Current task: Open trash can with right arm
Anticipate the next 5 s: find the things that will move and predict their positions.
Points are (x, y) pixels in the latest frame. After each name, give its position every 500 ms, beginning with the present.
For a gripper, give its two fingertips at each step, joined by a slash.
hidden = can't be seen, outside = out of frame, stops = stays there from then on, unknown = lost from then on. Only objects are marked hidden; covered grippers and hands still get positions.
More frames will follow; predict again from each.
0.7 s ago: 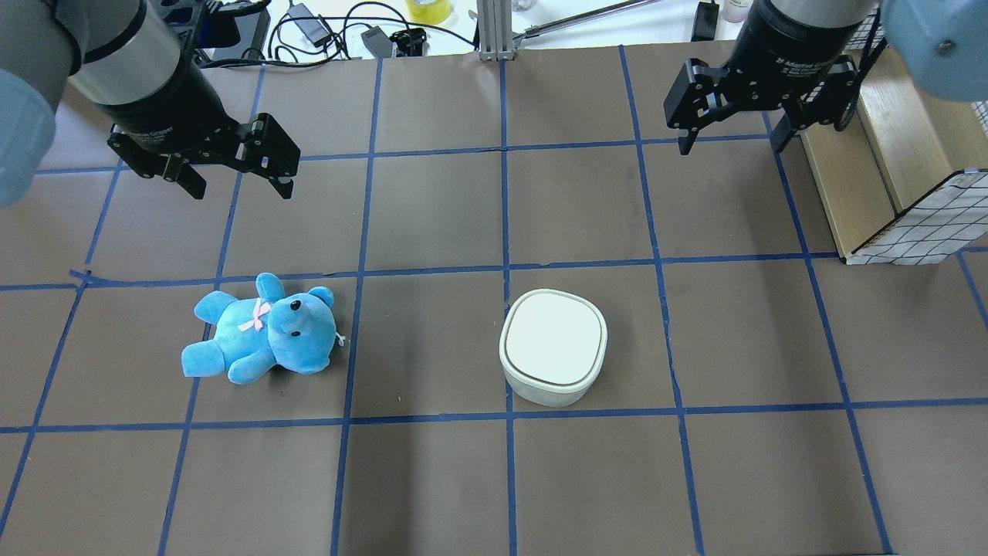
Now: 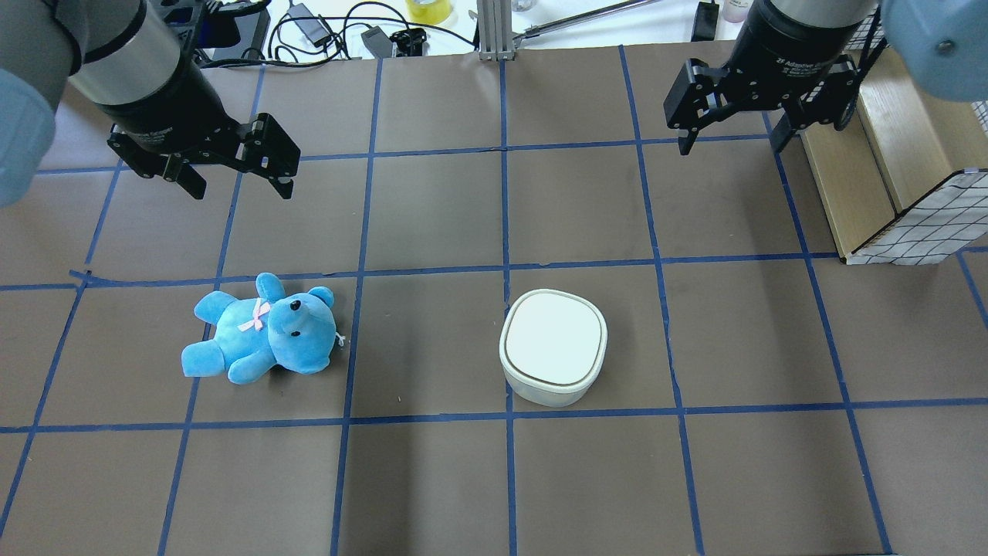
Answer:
robot's right gripper: (686, 147)/(771, 146) (686, 148)/(771, 146) (686, 147)/(771, 146) (664, 150)/(739, 154) (614, 194)/(623, 195) (567, 265)/(567, 265) (562, 320)/(562, 320) (565, 341)/(565, 341) stops

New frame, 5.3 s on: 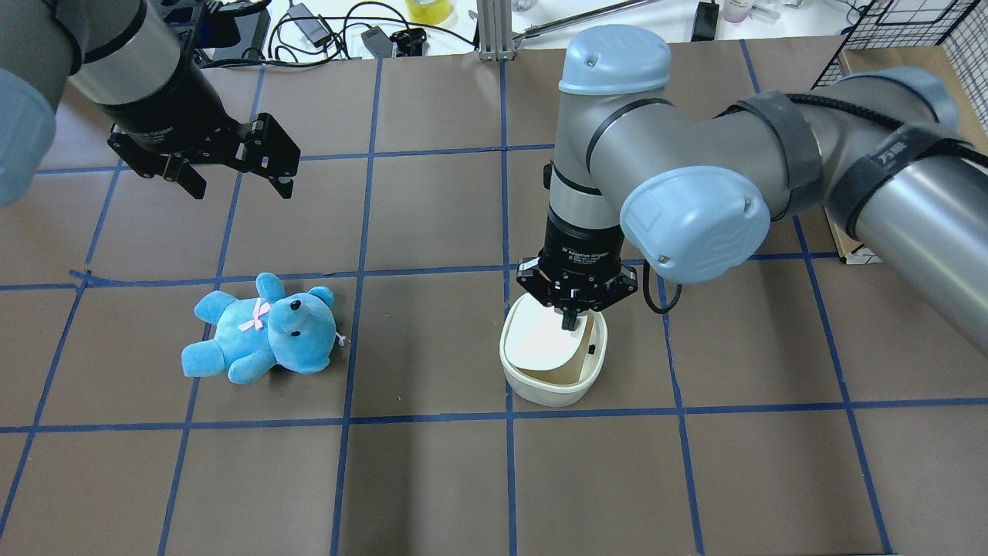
robot's right gripper: (569, 325)/(570, 325) (603, 265)/(603, 265) (680, 216)/(681, 216) (707, 197)/(730, 194) (701, 173)/(772, 160) (693, 125)/(774, 112) (688, 112)/(769, 102) (682, 138)/(763, 132) (682, 155)/(762, 150) (693, 152)/(774, 147) (693, 171)/(774, 167)

